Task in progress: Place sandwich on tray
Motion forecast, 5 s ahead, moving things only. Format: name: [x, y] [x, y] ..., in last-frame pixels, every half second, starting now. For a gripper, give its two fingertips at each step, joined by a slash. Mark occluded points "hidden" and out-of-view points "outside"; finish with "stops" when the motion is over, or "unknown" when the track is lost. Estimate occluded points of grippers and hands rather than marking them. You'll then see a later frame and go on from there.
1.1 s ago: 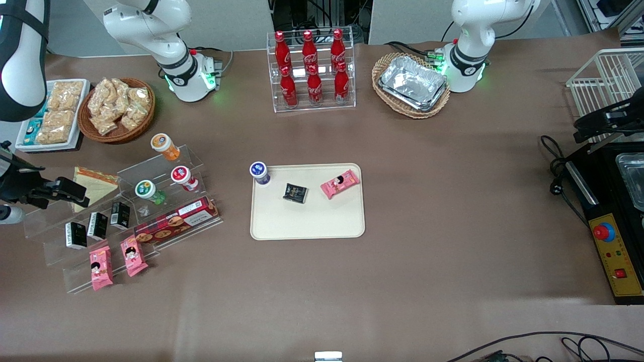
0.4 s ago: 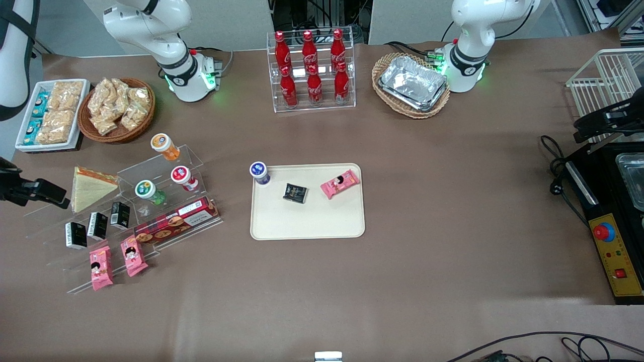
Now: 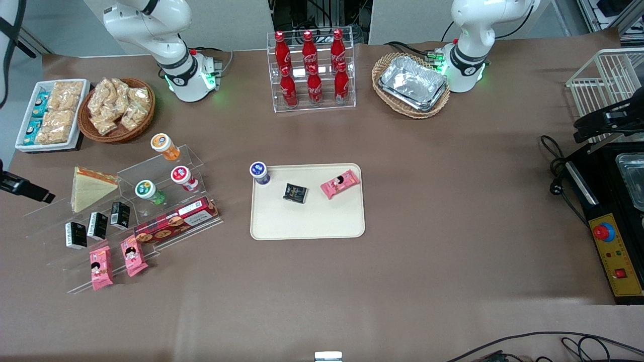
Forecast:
wrapped triangular sandwich: [91, 187] [91, 187] [91, 187] [91, 187] [91, 187] [91, 188] [97, 189] [113, 193] [152, 199] [236, 212] [285, 223]
gripper: [21, 186]/[52, 199] [22, 169]/[40, 193] [51, 173]/[59, 200] [65, 165]/[68, 191] [80, 169]/[82, 194] [85, 173]/[87, 194] [86, 182]/[87, 192] [70, 184]/[71, 190] [153, 191]/[154, 198] [238, 206]/[238, 212] [291, 217]/[290, 222]

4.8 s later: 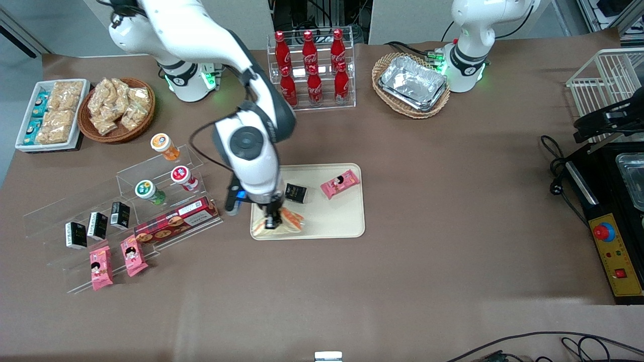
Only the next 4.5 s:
wrapped triangular sandwich: [279, 223] [299, 222] [307, 216] stops
gripper: [280, 217]/[279, 223] [301, 217]/[300, 222] [310, 211]/[310, 216] [308, 210]/[306, 226] [296, 198]/[297, 226] [234, 181]/[244, 212] [156, 194]/[180, 215] [95, 208]/[130, 213] [50, 210]/[86, 212] [35, 210]/[72, 211]

